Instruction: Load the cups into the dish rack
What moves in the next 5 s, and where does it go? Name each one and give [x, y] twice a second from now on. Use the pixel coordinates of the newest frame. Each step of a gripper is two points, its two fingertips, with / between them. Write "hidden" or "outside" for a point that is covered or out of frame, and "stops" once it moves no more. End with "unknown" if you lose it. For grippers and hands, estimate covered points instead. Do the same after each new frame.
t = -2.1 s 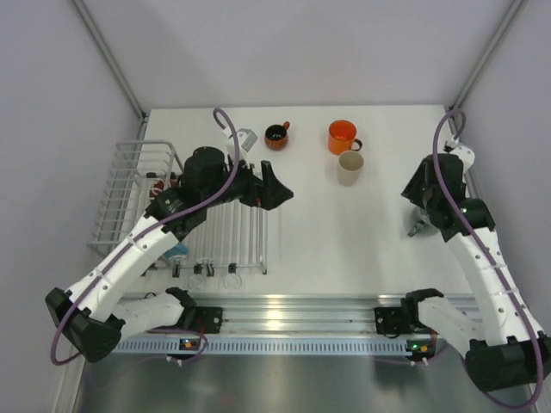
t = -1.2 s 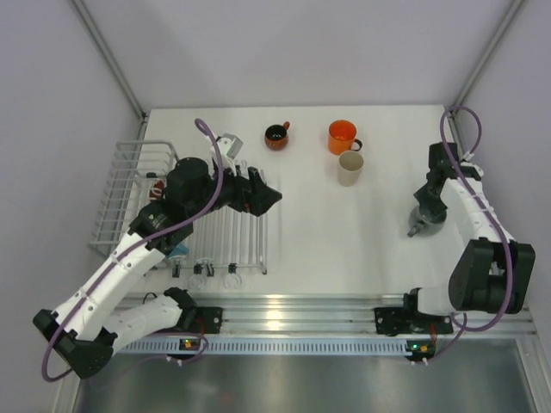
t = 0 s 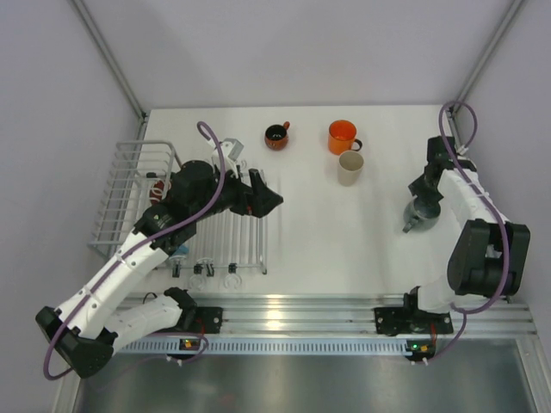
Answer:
grey mug: [421, 215] [421, 213] [409, 200] [380, 172] [352, 158] [335, 153] [332, 153] [326, 155] [318, 157] stops
robot's left gripper: [258, 192]/[282, 198] [260, 194]/[282, 199] [273, 197]/[290, 200] [300, 188]/[309, 187] [312, 182]/[316, 183] [319, 181]/[320, 183] [319, 182]/[320, 185] [319, 185]/[321, 187] [321, 183]/[315, 181] [321, 183]/[318, 183] [321, 184]/[320, 184]
robot's right gripper: [416, 196]/[423, 203] [414, 200]/[415, 201] [413, 181]/[414, 182] [381, 156]/[382, 157] [354, 144]/[353, 145] [335, 139]/[335, 140] [334, 140]/[334, 140] [330, 146]/[330, 147] [322, 147]/[322, 148] stops

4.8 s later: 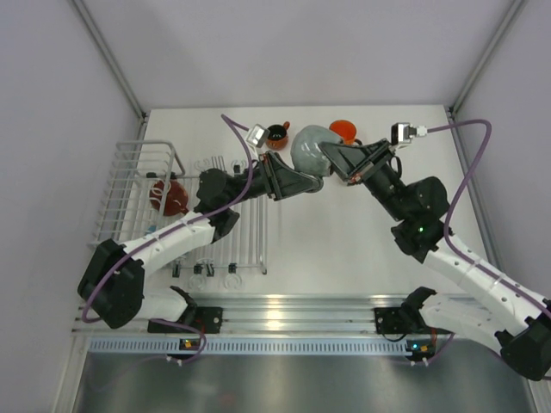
grey mug: [314, 153] [322, 166] [316, 169] [297, 164] [263, 151] hidden hidden hidden hidden [203, 189] [203, 189]
robot's left gripper: [321, 182]/[320, 182] [322, 192]/[321, 192] [314, 193]/[315, 192] [298, 187]/[300, 187] [236, 176]/[241, 174] [207, 198]/[212, 195] [211, 205]/[216, 203] [212, 203]/[217, 201] [206, 205]/[217, 201] [203, 202]/[221, 194] [222, 181]/[241, 176]
robot's right gripper: [321, 143]/[320, 143] [331, 157]/[331, 159] [330, 167]/[335, 170] [338, 171]/[343, 172] [343, 179]/[351, 181] [354, 178]/[364, 180] [356, 176]/[367, 179] [358, 177]/[369, 179] [356, 176]/[368, 178] [356, 178]/[369, 181] [346, 185]/[362, 188]

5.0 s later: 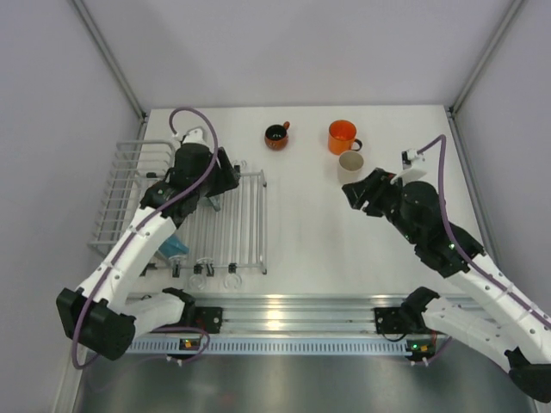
beige cup: [350, 168] [350, 168] [350, 168] [350, 168] [350, 167] [339, 159] [317, 164] [289, 178] [286, 172] [287, 173] [267, 168]
robot's left gripper: [218, 182]/[238, 176] [260, 187]/[272, 183] [260, 195]/[271, 193] [259, 196]/[270, 193] [258, 198]/[270, 194] [267, 189]/[277, 183] [276, 174]/[280, 168] [281, 175]/[281, 169] [281, 177]/[279, 171] [282, 177]/[280, 172] [250, 170]/[267, 169]
robot's right gripper: [345, 185]/[361, 188] [360, 176]/[374, 180] [361, 155]/[374, 160] [357, 173]/[367, 176] [366, 177]/[366, 177] [356, 153]/[357, 153] [332, 161]/[332, 161] [305, 174]/[305, 173] [301, 166]/[301, 166] [298, 171]/[304, 168] [312, 178]/[330, 172]

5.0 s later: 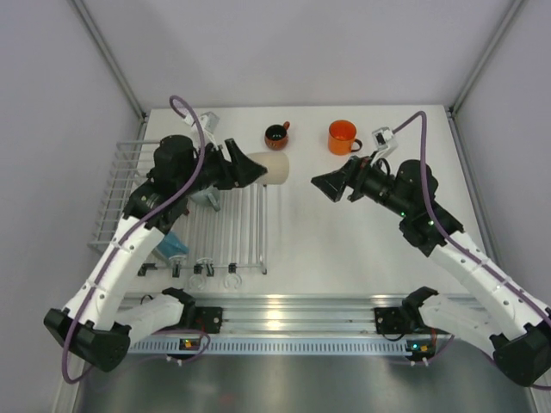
beige cup: [265, 168] [235, 175] [238, 178] [240, 181] [240, 186] stops
robot's left gripper: [247, 170]/[264, 169] [215, 174]/[239, 174] [222, 175]/[245, 177] [225, 178]/[247, 181] [226, 184]/[247, 187] [225, 184]/[247, 187] [222, 184]/[249, 187] [218, 163]/[247, 165] [213, 169]/[242, 170] [213, 180]/[241, 182] [224, 180]/[250, 183]
robot's right gripper: [313, 179]/[331, 173] [322, 184]/[344, 174] [327, 186]/[351, 175] [330, 186]/[355, 175] [331, 186]/[356, 174] [331, 186]/[357, 175] [332, 188]/[357, 177] [333, 155]/[362, 155] [357, 134]/[381, 150] [341, 124]/[360, 130] [355, 126]/[368, 123]

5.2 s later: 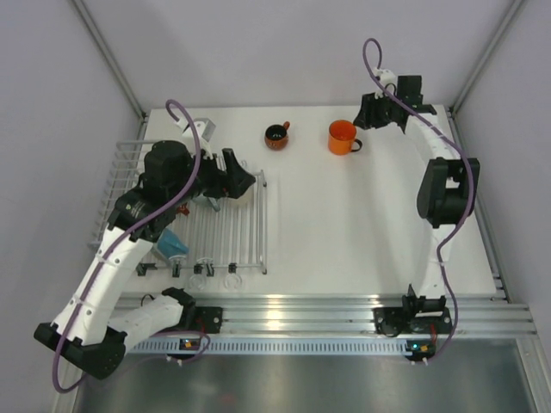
orange mug with black handle: [343, 138] [343, 138] [341, 142] [329, 146] [321, 123] [312, 123] [285, 128] [274, 136] [271, 142] [271, 147] [271, 152]
robot's left gripper: [228, 175]/[254, 178] [235, 175]/[260, 177] [236, 175]/[261, 178] [243, 175]/[265, 178] [249, 170]/[269, 174] [260, 165]/[275, 171] [261, 155]/[275, 165] [265, 157]/[277, 169] [273, 167]/[280, 176] [275, 170]/[276, 172] [275, 174]/[277, 175]
robot's right gripper: [353, 125]/[362, 122] [345, 134]/[353, 131] [345, 135]/[347, 134] [333, 147]/[334, 147] [327, 114]/[327, 115] [313, 115]/[312, 115] [282, 124]/[281, 125] [270, 134]/[269, 136] [265, 143]/[264, 144] [265, 148]/[264, 150] [267, 155]/[266, 156]

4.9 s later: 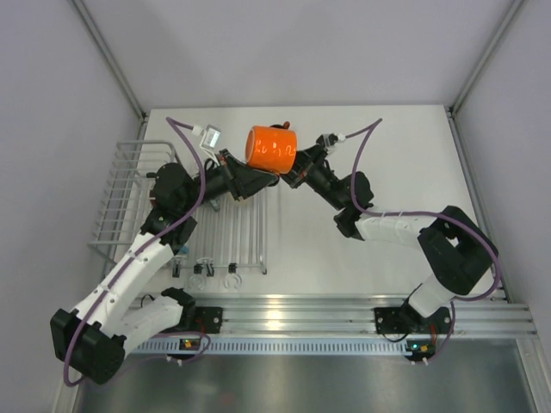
orange mug with black handle: [271, 151] [267, 152] [253, 160] [228, 184] [211, 207] [209, 216] [206, 225] stops
robot's left gripper: [275, 173]/[277, 175] [272, 174]/[274, 175] [259, 181]/[261, 181] [225, 209]/[229, 208] [209, 228]/[213, 226] [209, 240]/[214, 238] [209, 249]/[213, 247] [206, 249]/[217, 243] [204, 242]/[222, 232] [194, 219]/[212, 207] [208, 188]/[228, 183]
robot's right gripper: [267, 154]/[266, 155] [270, 158]/[267, 164] [286, 172]/[283, 179] [309, 174]/[305, 180] [324, 172]/[319, 176] [335, 176]/[333, 179] [345, 178]/[343, 182] [345, 178]/[345, 182] [344, 180]/[345, 184] [348, 169]/[354, 174] [339, 143]/[348, 150]

